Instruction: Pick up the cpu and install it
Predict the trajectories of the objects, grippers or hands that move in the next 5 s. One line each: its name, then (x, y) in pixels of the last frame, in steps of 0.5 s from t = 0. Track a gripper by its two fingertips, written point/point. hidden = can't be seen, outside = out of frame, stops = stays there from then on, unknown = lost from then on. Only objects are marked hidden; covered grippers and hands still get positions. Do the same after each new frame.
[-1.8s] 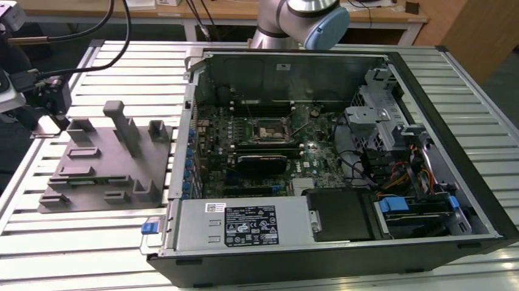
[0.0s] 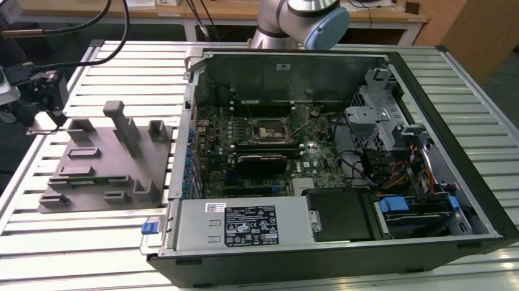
silver CPU chip: (42, 123) (41, 122) (41, 121) (40, 120) (39, 120) (39, 119) (38, 118) (36, 116) (35, 114) (33, 112) (32, 110)
gripper: (67, 128)/(40, 129) (66, 128)/(39, 128) (65, 127)/(39, 127) (64, 126)/(38, 126) (64, 125)/(37, 126) (63, 125)/(37, 125) (63, 124)/(36, 124) (63, 123)/(36, 124) (61, 122)/(34, 122) (60, 120)/(33, 120) (58, 117)/(30, 117)

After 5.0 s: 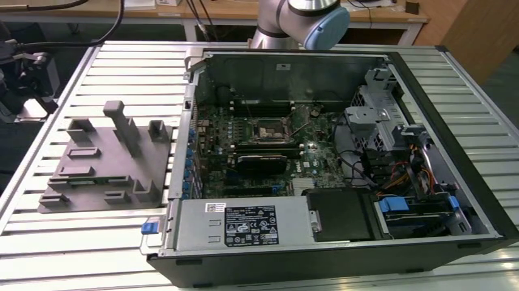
silver CPU chip: (32, 110) (28, 107) (25, 104) (23, 101) (20, 98) (17, 93) (11, 86) (5, 75) (0, 65) hidden hidden
gripper: (58, 117)/(30, 117) (55, 113)/(27, 114) (53, 110)/(24, 110) (51, 108)/(22, 108) (49, 105)/(20, 106) (46, 101)/(16, 101) (40, 94)/(10, 94) (31, 83)/outside (23, 72)/outside (16, 63)/outside (15, 61)/outside

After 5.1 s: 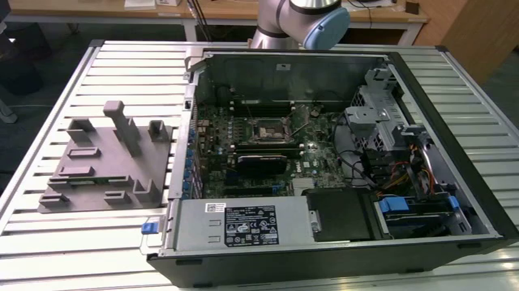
silver CPU chip: hidden hidden hidden hidden (21, 51) (30, 51) (41, 51) (52, 51) (63, 51) (69, 51) (73, 51)
gripper: (15, 61)/outside (17, 61)/outside (25, 61)/outside (36, 61)/(2, 61) (50, 61)/(17, 61) (66, 61)/(32, 61) (77, 61)/(44, 61) (87, 61)/(54, 61) (92, 61)/(59, 61) (96, 61)/(63, 61) (100, 61)/(68, 61)

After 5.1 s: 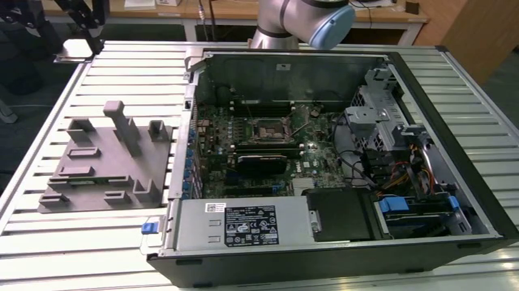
silver CPU chip: (75, 51) (80, 51) (86, 51) (93, 51) (101, 51) (109, 50) (118, 50) (127, 50) (135, 50) (143, 50) (152, 49)
gripper: (101, 61)/(69, 61) (106, 61)/(73, 61) (112, 61)/(80, 61) (118, 61)/(86, 61) (126, 61)/(94, 61) (134, 61)/(102, 61) (142, 61)/(110, 60) (149, 60)/(118, 60) (157, 60)/(125, 60) (164, 60)/(133, 60) (173, 60)/(141, 59)

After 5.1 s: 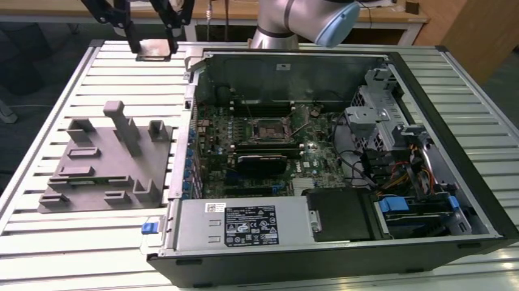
silver CPU chip: (154, 49) (165, 49) (185, 47) (202, 47) (216, 49) (228, 53) (237, 57) (242, 61) (252, 61) (260, 62) (264, 62)
gripper: (175, 60)/(144, 59) (186, 58)/(155, 58) (203, 56)/(173, 56) (220, 56)/(190, 55) (233, 58)/(204, 58) (245, 62)/(216, 62) (253, 67)/(225, 67) (256, 69)/(229, 69) (266, 70)/(240, 70) (273, 70)/(247, 70) (278, 70)/(252, 70)

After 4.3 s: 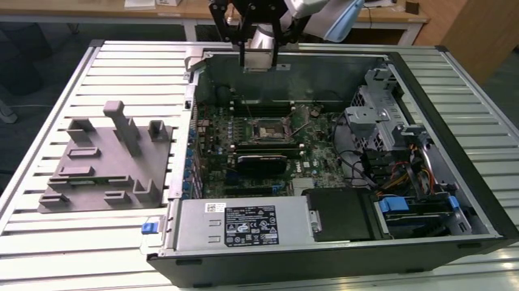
silver CPU chip: (258, 61) (262, 62) (267, 62) (271, 62) stops
gripper: (270, 70)/(244, 70) (276, 70)/(250, 70) (281, 70)/(256, 70) (284, 71)/(259, 71) (284, 71)/(259, 71) (285, 72)/(260, 70) stops

